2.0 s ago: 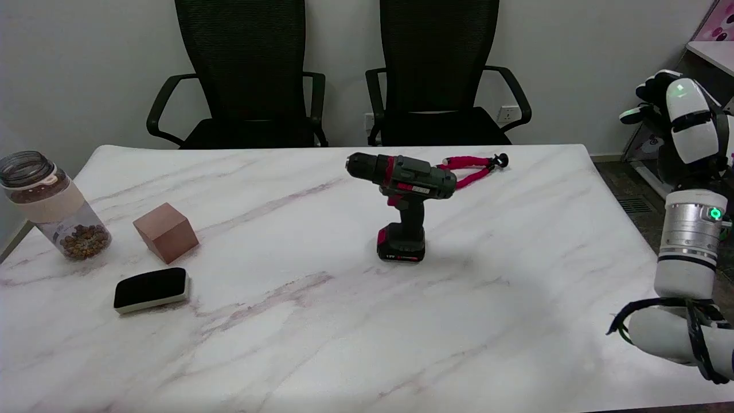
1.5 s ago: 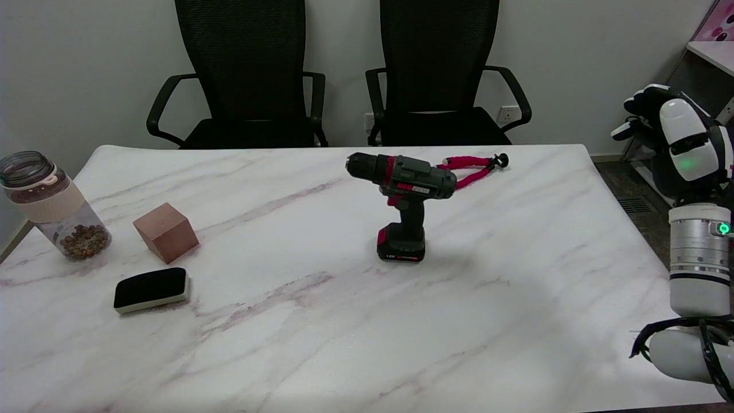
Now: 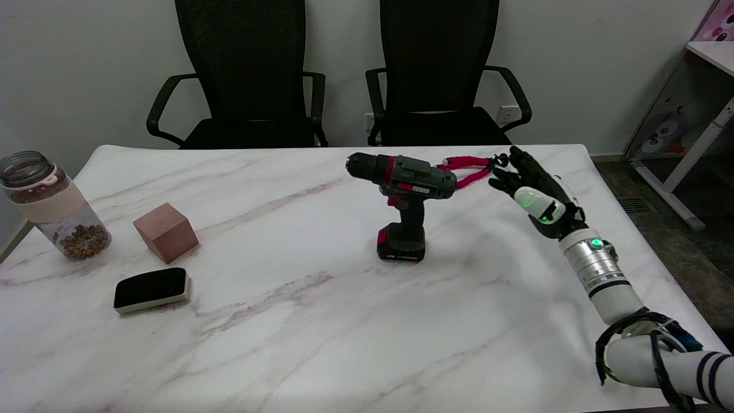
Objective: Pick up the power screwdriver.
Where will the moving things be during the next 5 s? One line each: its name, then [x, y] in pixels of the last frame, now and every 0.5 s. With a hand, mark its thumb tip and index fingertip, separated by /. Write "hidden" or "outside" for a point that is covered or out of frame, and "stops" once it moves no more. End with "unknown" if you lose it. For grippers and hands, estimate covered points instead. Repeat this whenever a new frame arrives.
five-fingered robot hand: [517, 193]/[490, 181] [484, 198]/[460, 189] [455, 198]/[436, 189] [446, 203]/[428, 187] [444, 213]/[421, 195] [434, 217]/[413, 197] [425, 217]/[404, 199] [417, 211]/[393, 202] [413, 205]/[389, 204] [410, 202]/[394, 205] [409, 198]/[397, 205]

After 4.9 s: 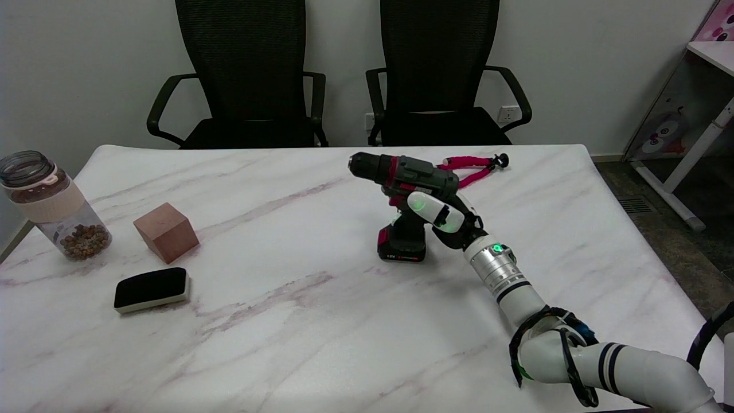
black and red power screwdriver: [406, 202] [407, 202] [405, 202] [404, 201] [403, 201] [400, 203] [398, 205] [401, 208] [402, 206] [398, 199] [394, 192]
five-fingered robot hand: [408, 198]/[397, 205] [409, 197]/[398, 204] [411, 204]/[395, 202] [409, 207]/[392, 207] [406, 209]/[388, 212] [396, 210]/[380, 214] [386, 208]/[377, 203] [384, 206]/[379, 196] [383, 202]/[380, 193] [376, 194]/[377, 184] [370, 185]/[373, 175]

